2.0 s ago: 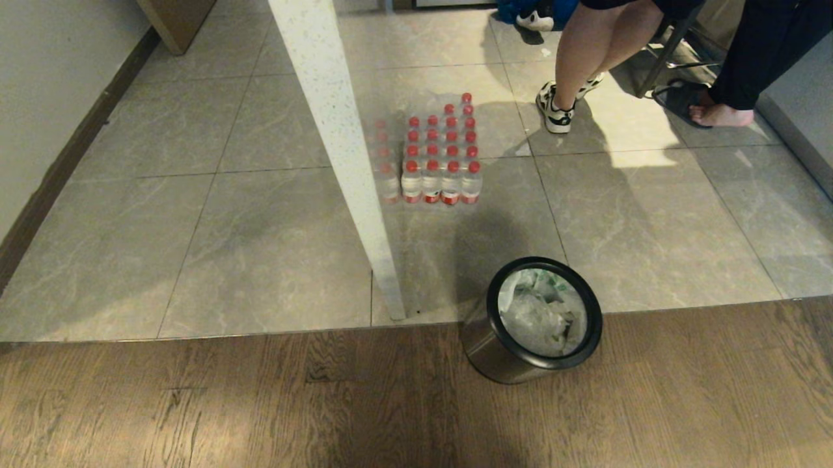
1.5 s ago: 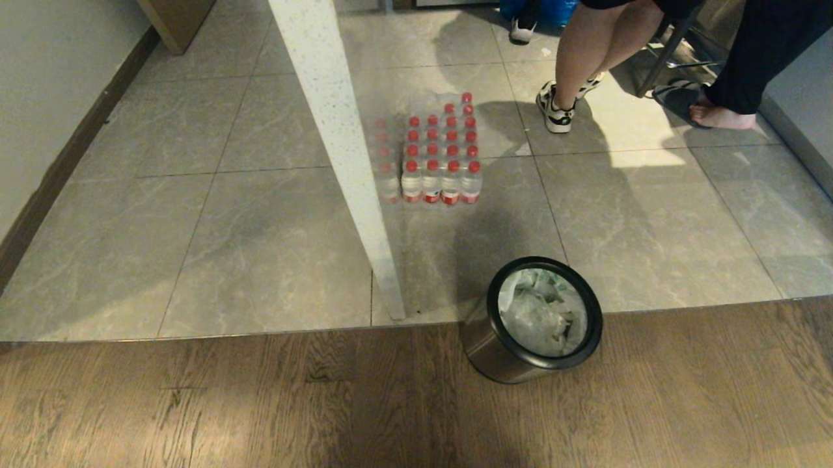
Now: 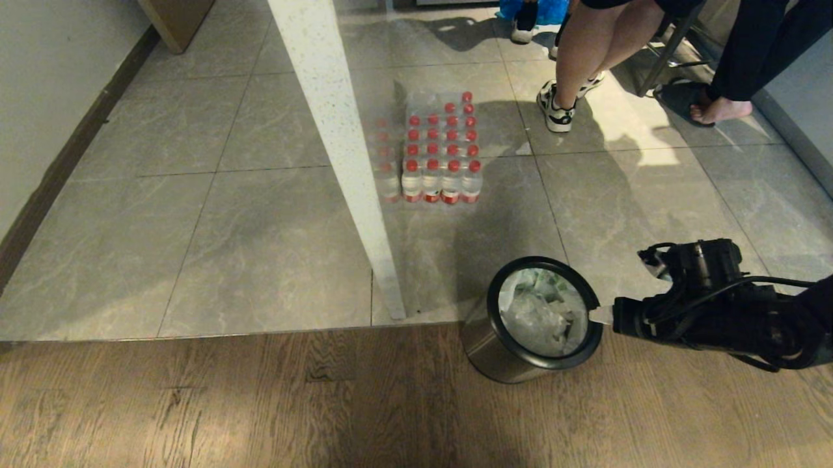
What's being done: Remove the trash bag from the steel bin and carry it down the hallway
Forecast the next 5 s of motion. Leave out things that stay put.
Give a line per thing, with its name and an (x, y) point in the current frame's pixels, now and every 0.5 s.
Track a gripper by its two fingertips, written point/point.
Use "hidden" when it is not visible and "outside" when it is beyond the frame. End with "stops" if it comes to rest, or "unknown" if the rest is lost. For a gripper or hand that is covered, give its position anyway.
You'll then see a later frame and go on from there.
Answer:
steel bin outer shell with black rim: (532, 320) (532, 320) (536, 313) (541, 306) (558, 296) (599, 284) (664, 278) (711, 278) (727, 240) (734, 243) (713, 259)
robot's right gripper: (592, 313)/(627, 320) (569, 309)/(612, 317) (575, 308)/(597, 311) (590, 294)/(600, 296) (611, 286)/(623, 287) (665, 260)/(680, 261) (773, 245)/(792, 248) outside outside outside (804, 245)/(819, 254)

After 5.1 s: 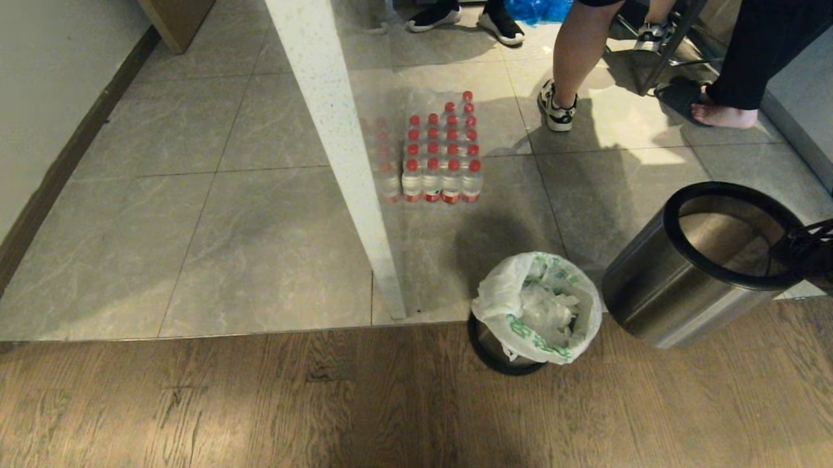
steel bin outer shell with black rim: (704, 264) (686, 283) (683, 296) stops
robot's right gripper: (789, 254)/(803, 262) (753, 274)/(764, 282) (750, 292)/(760, 300) (746, 290)/(780, 313) (766, 275)/(786, 286) (658, 298)/(659, 298) (596, 341)/(598, 341) (549, 369)/(582, 368) (523, 362)/(570, 360) (520, 344)/(573, 346) (515, 319)/(569, 324)

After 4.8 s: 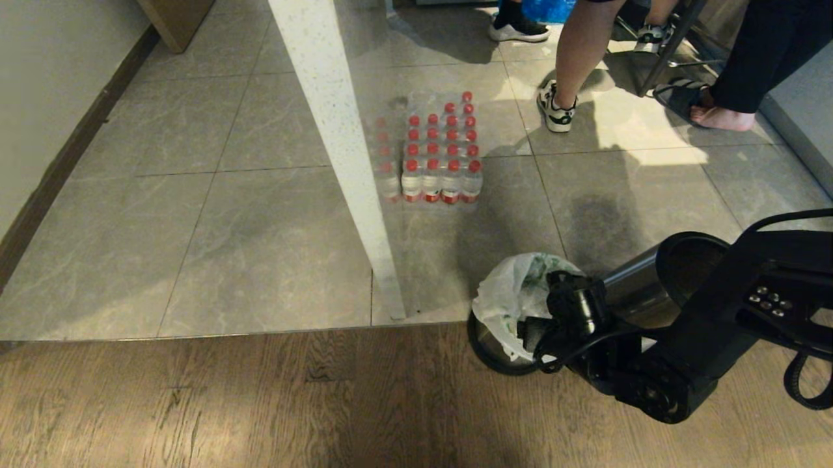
robot's right gripper: (513, 320)/(566, 325) (521, 330)/(577, 335) (515, 346)/(571, 350) (510, 337)/(564, 342) (511, 324)/(565, 332) (511, 326)/(565, 334) (515, 320)/(570, 329) (511, 321)/(563, 329) (516, 306)/(566, 313) (524, 298)/(557, 304) (544, 283)/(545, 283)

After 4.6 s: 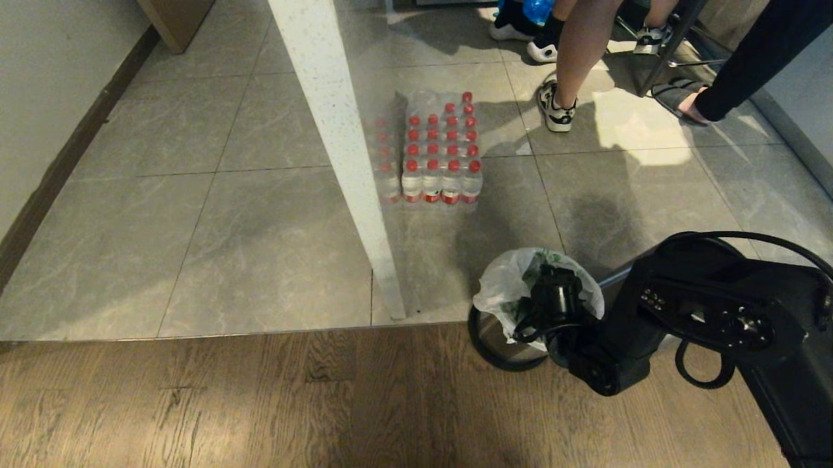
white trash bag with green print: (538, 303) (538, 303) (538, 303) (538, 303) (538, 303) (538, 302) (536, 297) (532, 286) stops
robot's right gripper: (527, 295)/(555, 300) (545, 280)/(546, 280) (569, 253)/(570, 253) (583, 294)/(585, 294) (594, 366)/(596, 366) (578, 358)/(579, 358) (580, 336)/(581, 336) (578, 321)/(580, 322) (584, 310)/(586, 310) (581, 301)/(582, 301) (581, 326)/(582, 326)

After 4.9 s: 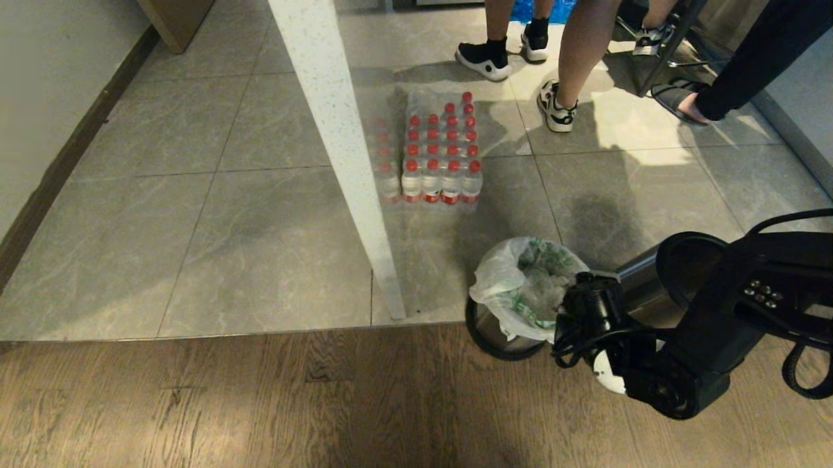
robot's right gripper: (582, 319)/(583, 319) (575, 326)/(576, 327) (575, 315)/(576, 315) (570, 310)/(571, 310) (565, 304)/(567, 304) (557, 286)/(558, 286) (550, 294)/(552, 294) (579, 326)/(580, 327) (593, 355)/(595, 355) (593, 354)/(595, 354) (583, 336)/(584, 336)

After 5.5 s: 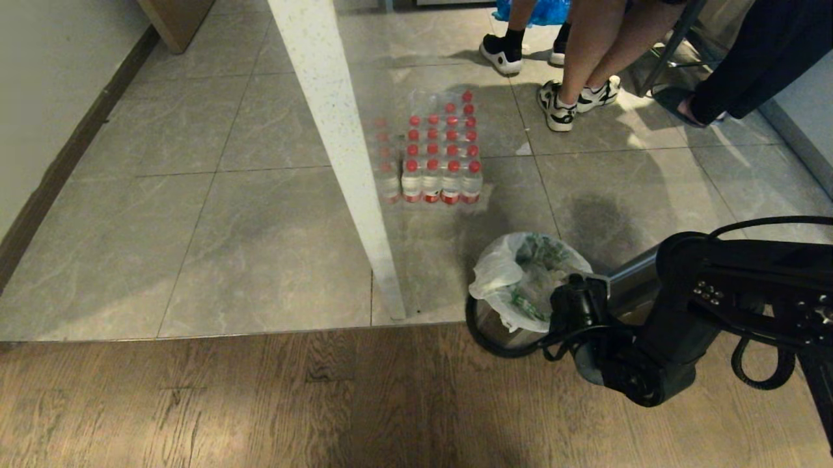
robot's right gripper: (576, 318)/(578, 318) (584, 303)/(585, 303) (588, 291)/(590, 291) (586, 294)/(587, 294) (558, 285)/(559, 285) (537, 286)/(543, 287) (534, 293)/(535, 294) (527, 292)/(540, 295) (518, 283)/(556, 288) (522, 284)/(556, 289) (538, 291)/(539, 291)

